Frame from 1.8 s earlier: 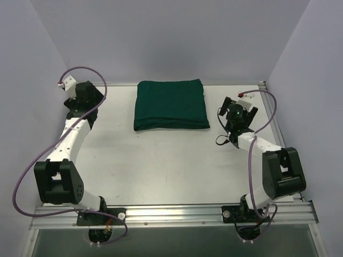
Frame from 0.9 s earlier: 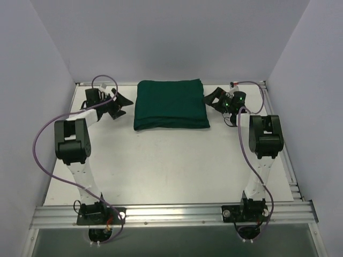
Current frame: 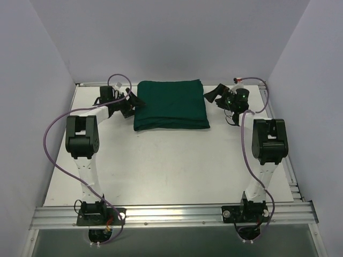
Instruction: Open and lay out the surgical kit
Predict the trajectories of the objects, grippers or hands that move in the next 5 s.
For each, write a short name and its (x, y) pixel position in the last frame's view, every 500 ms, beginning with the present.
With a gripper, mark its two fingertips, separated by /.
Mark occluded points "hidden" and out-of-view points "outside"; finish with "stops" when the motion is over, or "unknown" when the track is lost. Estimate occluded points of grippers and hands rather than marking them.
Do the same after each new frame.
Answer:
dark green surgical drape: (171, 105) (171, 106) (171, 106) (173, 111) (175, 117) (176, 122) (177, 126) stops
left gripper: (135, 114)/(145, 104) (135, 115)/(145, 107) (135, 116)/(145, 110) (136, 121)/(146, 115) (138, 128)/(148, 122) (137, 134)/(148, 127) (131, 126)/(142, 119) (150, 126)/(157, 121) (167, 134)/(173, 129) (181, 138)/(186, 133) (207, 133)/(214, 127)
right gripper: (204, 96)/(215, 102) (200, 100)/(211, 106) (196, 104)/(207, 110) (196, 110)/(207, 115) (199, 115)/(210, 121) (202, 116)/(213, 122) (208, 118)/(220, 123) (209, 131)/(220, 136) (208, 135)/(218, 140) (210, 134)/(214, 137) (211, 128)/(215, 131)

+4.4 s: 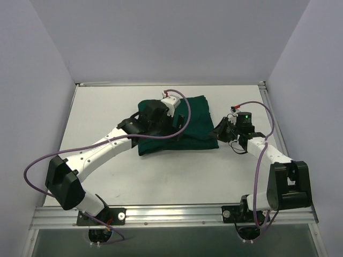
dark green surgical drape: (177, 126) (177, 126) (177, 126) (174, 124) (160, 124) (146, 127) stops
left gripper: (177, 139)/(181, 134) (205, 134)/(213, 127) (215, 130)/(219, 126) (185, 117)/(187, 115) (112, 110)/(115, 107) (87, 133)/(94, 128) (89, 141)/(100, 136) (89, 141)/(101, 135) stops
right gripper: (210, 134)/(214, 138) (210, 129)/(214, 132) (215, 123)/(219, 125) (211, 113)/(217, 117) (179, 115)/(192, 119) (143, 135)/(155, 136) (133, 134)/(144, 145) (137, 138)/(145, 145) (139, 141)/(144, 145) stops

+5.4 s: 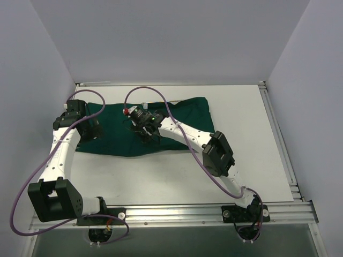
dark green surgical drape: (146, 127) (162, 124) (173, 123) (178, 125) (182, 127) (182, 127) (182, 127) (182, 128) (179, 129) (175, 131) (175, 131)
left gripper: (89, 141)/(103, 134) (87, 143)/(105, 134) (86, 145)/(107, 134) (86, 146)/(108, 136) (87, 147)/(109, 137) (85, 145)/(109, 134) (84, 143)/(109, 132) (88, 141)/(113, 130) (99, 131)/(122, 119) (113, 115)/(130, 104) (117, 111)/(132, 102)
right gripper: (142, 141)/(145, 143) (212, 121)/(214, 123) (246, 105)/(250, 109) (227, 96)/(236, 104) (211, 89)/(223, 100) (211, 95)/(219, 102) (212, 101)/(216, 104) (210, 102)/(213, 103) (209, 108)/(212, 109) (210, 117)/(213, 119) (210, 120)/(213, 122)

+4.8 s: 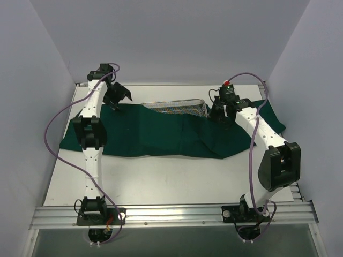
dark green surgical drape: (175, 131) (175, 131) (175, 131) (175, 131) (175, 131) (176, 134) (177, 136) (177, 146) (177, 150) stops
left gripper: (116, 110)/(132, 100) (118, 113)/(131, 104) (122, 115)/(130, 109) (121, 110)/(125, 108) (115, 114)/(118, 113) (108, 138)/(111, 136) (99, 161)/(103, 159) (92, 167)/(103, 161) (87, 159)/(105, 150) (86, 146)/(106, 139) (85, 140)/(106, 134)
right gripper: (210, 118)/(213, 119) (210, 123)/(213, 125) (209, 127)/(212, 129) (209, 126)/(212, 128) (215, 123)/(218, 125) (224, 134)/(227, 136) (228, 156)/(232, 157) (226, 159)/(238, 163) (223, 145)/(238, 149) (221, 126)/(231, 128) (224, 120)/(230, 121)

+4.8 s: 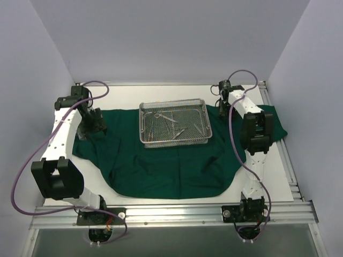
dark green surgical drape: (177, 150) (177, 150) (179, 152) (182, 153) (182, 154) (183, 154) (183, 154) (183, 154) (183, 154) (182, 155) (180, 155)
left gripper: (85, 140)/(106, 134) (85, 140)/(107, 134) (87, 145)/(108, 137) (89, 151)/(111, 141) (100, 147)/(120, 140) (111, 141)/(126, 137) (118, 139)/(128, 135) (120, 140)/(126, 137) (106, 136)/(109, 134) (68, 141)/(71, 139) (58, 145)/(64, 141)
right gripper: (220, 117)/(228, 119) (227, 122)/(232, 123) (252, 130)/(255, 132) (282, 140)/(285, 142) (261, 132)/(273, 140) (248, 126)/(264, 136) (245, 125)/(261, 135) (244, 125)/(260, 135) (231, 125)/(249, 133) (199, 129)/(216, 130) (194, 122)/(209, 122)

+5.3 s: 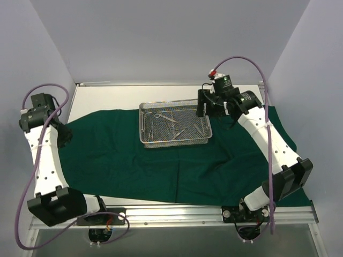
dark green surgical drape: (178, 156) (178, 156) (178, 156) (178, 155) (177, 150) (176, 145) stops
wire mesh tray of surgical instruments: (175, 123) (175, 123) (175, 123) (175, 123) (175, 122) (174, 118) (174, 116) stops
left gripper: (62, 146)/(70, 140) (89, 120)/(93, 118) (96, 124)/(100, 123) (100, 125)/(103, 123) (103, 120)/(105, 117) (101, 114)/(103, 111) (99, 112)/(101, 110) (111, 117)/(114, 115) (116, 120)/(119, 117) (114, 119)/(117, 116) (110, 121)/(113, 118)
right gripper: (199, 116)/(214, 116) (227, 103)/(237, 106) (235, 108)/(242, 110) (229, 114)/(232, 115) (227, 101)/(231, 103) (229, 96)/(232, 98) (232, 100)/(235, 102) (228, 114)/(232, 115) (229, 115)/(233, 117) (236, 108)/(240, 110) (242, 108)/(246, 110)

